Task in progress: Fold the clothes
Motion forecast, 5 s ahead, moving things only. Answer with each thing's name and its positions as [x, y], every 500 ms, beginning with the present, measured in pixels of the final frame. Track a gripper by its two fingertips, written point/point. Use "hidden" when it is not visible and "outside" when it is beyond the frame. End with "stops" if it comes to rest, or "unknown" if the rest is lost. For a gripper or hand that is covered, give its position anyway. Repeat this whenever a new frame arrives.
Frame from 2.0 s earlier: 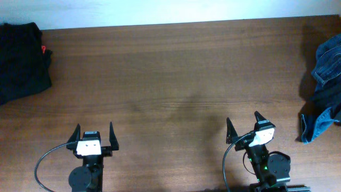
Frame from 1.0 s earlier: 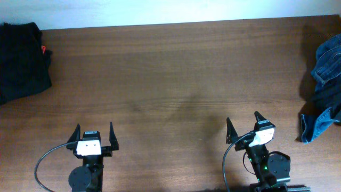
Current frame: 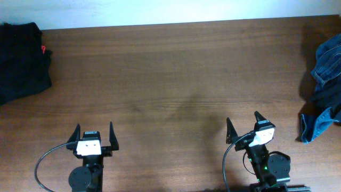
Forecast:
robot's right gripper: [228, 119]/[255, 112] [228, 119]/[255, 112] [228, 119]/[255, 112] [229, 118]/[256, 112] [245, 110]/[276, 108] [285, 66]/[327, 72] [339, 57]/outside outside outside outside outside

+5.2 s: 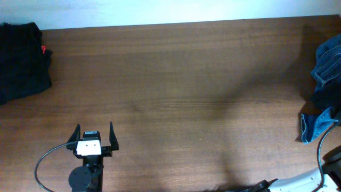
dark T-shirt with white logo: [329, 99] [301, 88] [272, 78] [230, 68] [193, 63] [193, 67] [196, 63] [206, 62] [244, 74] [281, 86] [274, 91]
robot's left gripper: [80, 126]/[109, 124] [80, 126]/[109, 124] [80, 126]/[109, 124] [80, 126]/[109, 124] [80, 126]/[109, 124] [79, 125]/[109, 123] [93, 116]/[125, 125] [113, 121]/[139, 135] stops
robot's right gripper: outside outside [315, 18]/[316, 18] [236, 13]/[236, 13] [206, 16]/[206, 15] [205, 16]/[206, 16] [206, 6]/[206, 6] outside [254, 9]/[254, 9] [324, 17]/[324, 17] [254, 17]/[254, 17]

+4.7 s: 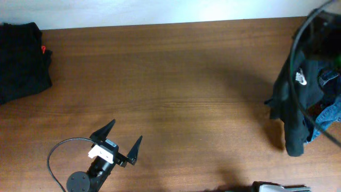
dark T-shirt with white logo: [296, 91] [259, 91] [222, 91] [193, 91] stops
robot's left gripper: [114, 121]/[139, 136] [114, 121]/[139, 136] [114, 121]/[139, 136] [114, 121]/[139, 136] [114, 121]/[139, 136] [114, 120]/[140, 137] [117, 116]/[141, 131] [115, 79]/[139, 83] [124, 73]/[144, 75] [130, 79]/[140, 80] [127, 74]/[138, 74]
robot's right gripper: [309, 15]/[309, 15] [212, 24]/[212, 24] [147, 49]/[147, 49] [124, 51]/[146, 37] [182, 45]/[205, 39] [222, 59]/[239, 59] [221, 59]/[238, 58] [218, 60]/[242, 60] [233, 61]/[259, 60] [236, 60]/[262, 60] [236, 60]/[262, 60]

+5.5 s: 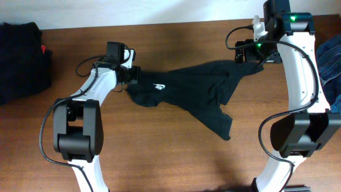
dark T-shirt with white logo: [192, 91] [192, 91] [191, 89] [185, 79] [170, 66] [154, 51] [149, 60] [154, 100] [167, 32] [170, 47] [170, 59]
robot's left gripper: [127, 75]/[140, 75] [121, 77]/[142, 77] [134, 75]/[134, 75] [131, 45]/[131, 45] [123, 12]/[123, 12] outside [129, 7]/[129, 7] [139, 16]/[139, 16] outside [160, 34]/[160, 34] [143, 66]/[143, 67]

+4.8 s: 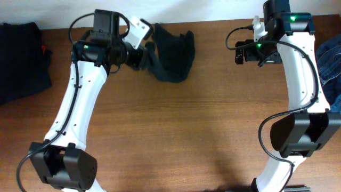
dark T-shirt with white logo: [172, 56] [168, 65] [164, 76] stops
robot's left gripper: [146, 56]/[146, 56] [135, 85]/[135, 85] [125, 111]/[135, 112] [124, 97]/[144, 98] [133, 100]/[134, 100] [135, 112]/[137, 112] [128, 111]/[129, 111] [131, 106]/[131, 106] [123, 104]/[138, 105] [127, 108]/[134, 108] [130, 108]/[130, 108]
robot's right gripper: [236, 61]/[262, 60] [236, 61]/[262, 60] [236, 61]/[262, 60] [236, 61]/[262, 60] [236, 61]/[262, 60] [236, 61]/[262, 60] [236, 61]/[262, 60] [236, 58]/[262, 58] [236, 52]/[262, 52] [233, 55]/[259, 55] [232, 63]/[247, 63]

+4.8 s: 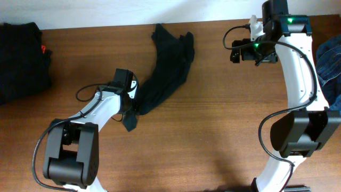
dark T-shirt with white logo: [164, 76] [163, 71] [161, 61] [153, 45] [143, 36] [136, 39] [143, 32] [145, 35] [152, 42] [159, 54] [155, 54]
robot's left gripper: [131, 108]/[132, 108] [126, 95]/[126, 95] [121, 68]/[121, 68] [123, 17]/[123, 17] outside outside outside outside outside outside outside
robot's right gripper: [231, 59]/[255, 59] [219, 67]/[228, 67] [205, 81]/[213, 81] [188, 92]/[197, 90] [167, 96]/[176, 92] [143, 106]/[146, 104] [133, 102]/[135, 100] [135, 93]/[138, 91] [172, 56]/[178, 55] [199, 25]/[204, 26] [186, 66]/[191, 64]

